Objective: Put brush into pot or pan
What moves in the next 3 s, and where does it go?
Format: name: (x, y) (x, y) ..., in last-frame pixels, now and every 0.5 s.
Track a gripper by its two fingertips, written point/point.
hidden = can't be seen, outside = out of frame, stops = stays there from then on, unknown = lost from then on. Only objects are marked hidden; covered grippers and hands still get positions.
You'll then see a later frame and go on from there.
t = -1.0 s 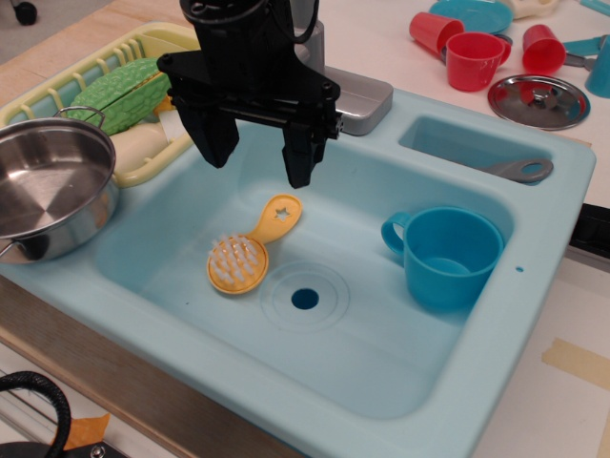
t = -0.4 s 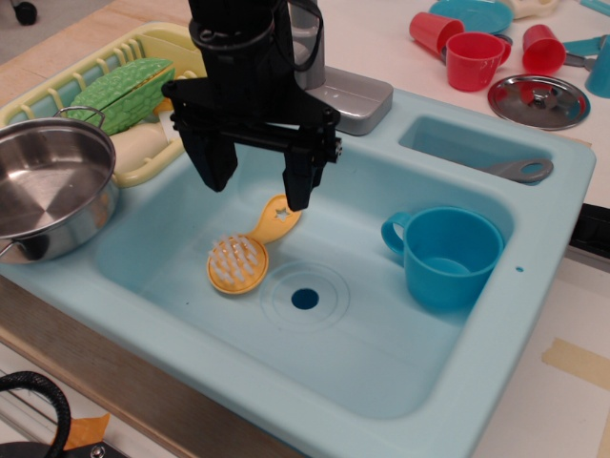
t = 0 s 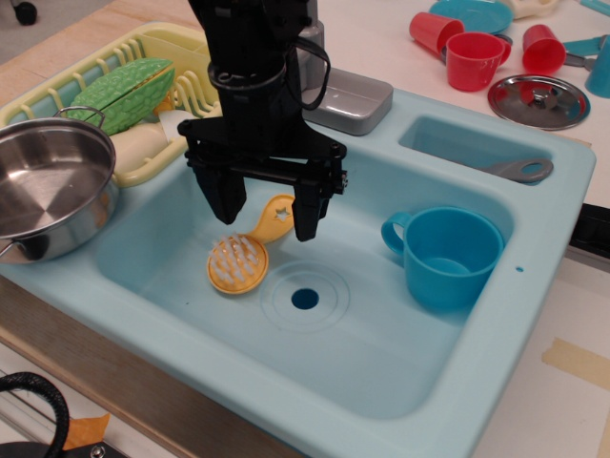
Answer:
yellow dish brush: (253, 246) (260, 249) (252, 238) (221, 202) (190, 166) (120, 127) (63, 103)
black robot gripper: (228, 223)/(305, 240) (226, 247)/(295, 263) (215, 248)/(268, 263) (183, 214)/(238, 229) (151, 180)/(208, 195) (81, 137)/(141, 152) (23, 108)/(87, 123)

